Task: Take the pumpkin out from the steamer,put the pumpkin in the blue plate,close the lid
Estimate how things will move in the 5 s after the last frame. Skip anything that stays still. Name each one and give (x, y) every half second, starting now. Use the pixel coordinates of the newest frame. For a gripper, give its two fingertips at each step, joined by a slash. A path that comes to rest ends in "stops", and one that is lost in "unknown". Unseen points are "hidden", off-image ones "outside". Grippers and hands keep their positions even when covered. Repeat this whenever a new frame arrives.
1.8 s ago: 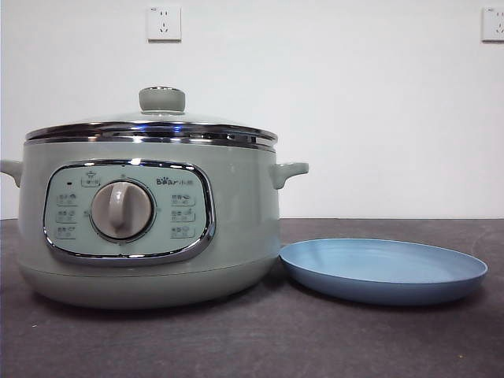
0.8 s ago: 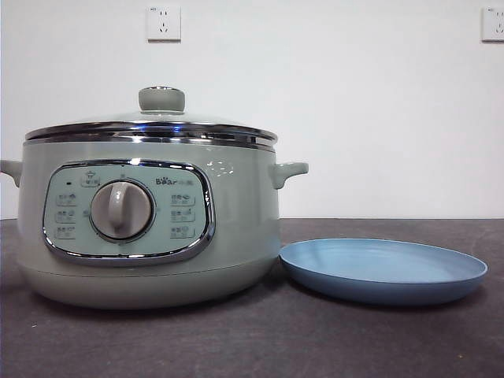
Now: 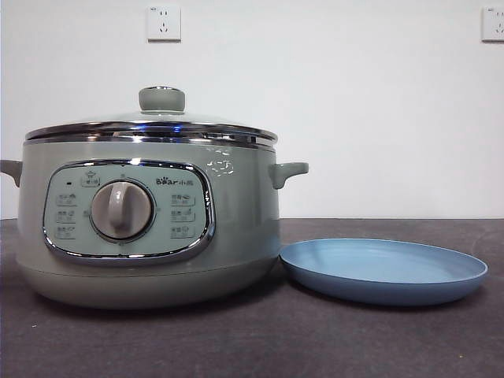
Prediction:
glass lid with knob: (152, 120) (152, 120) (152, 120) (152, 120) (152, 120) (152, 120) (152, 120) (146, 109) (118, 31) (71, 0) hidden
left gripper: outside outside outside (86, 19)/(121, 7) (143, 77)/(189, 58) (145, 109)/(196, 100) (145, 109)/(185, 105) (139, 96)/(178, 93) (119, 14)/(154, 10) outside outside
right gripper: outside outside outside outside outside outside outside outside (426, 0)/(463, 9) (291, 1)/(350, 43) (177, 25)/(253, 67)

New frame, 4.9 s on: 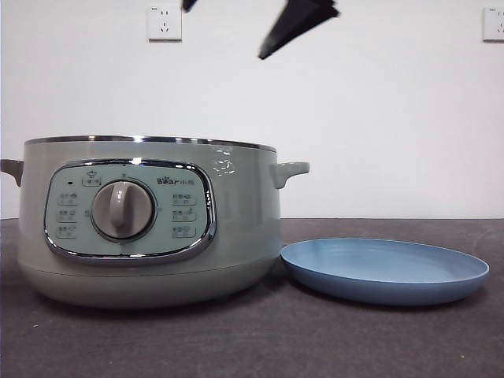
glass lid with knob: hidden hidden hidden hidden hidden hidden (63, 0) (65, 0) (77, 8) (126, 61) (148, 116)
small orange pumpkin: hidden hidden hidden (312, 39) (383, 56) (436, 114) (387, 210) (389, 250) stops
left gripper: outside outside outside outside outside outside outside outside outside (118, 35)/(160, 34) (144, 103)/(183, 103)
right gripper: (185, 10)/(261, 57) (119, 132)/(197, 137) (128, 188)/(194, 194) (217, 96)/(282, 97) (350, 50)/(417, 36) (402, 110)/(468, 94) (353, 203)/(418, 197) (355, 225)/(419, 221) (363, 159)/(427, 166) (390, 31)/(453, 50) (409, 0)/(467, 14)

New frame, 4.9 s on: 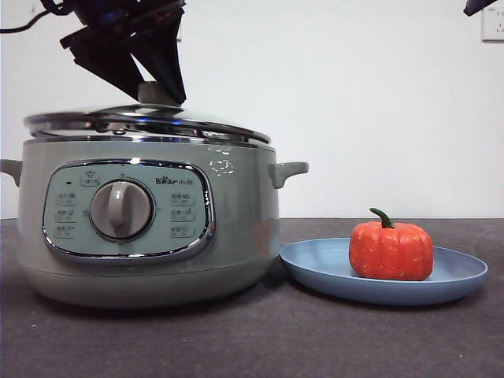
left gripper: (145, 102)/(183, 102) (145, 107)/(184, 106) (147, 111)/(186, 110) (119, 96)/(163, 87) (76, 70)/(127, 48) outside outside outside outside outside outside
right gripper: (409, 0)/(467, 14) (412, 0)/(471, 17) (420, 0)/(479, 18) (429, 0)/(488, 15) (435, 0)/(493, 17) outside (421, 0)/(455, 35) (424, 0)/(457, 39) stops

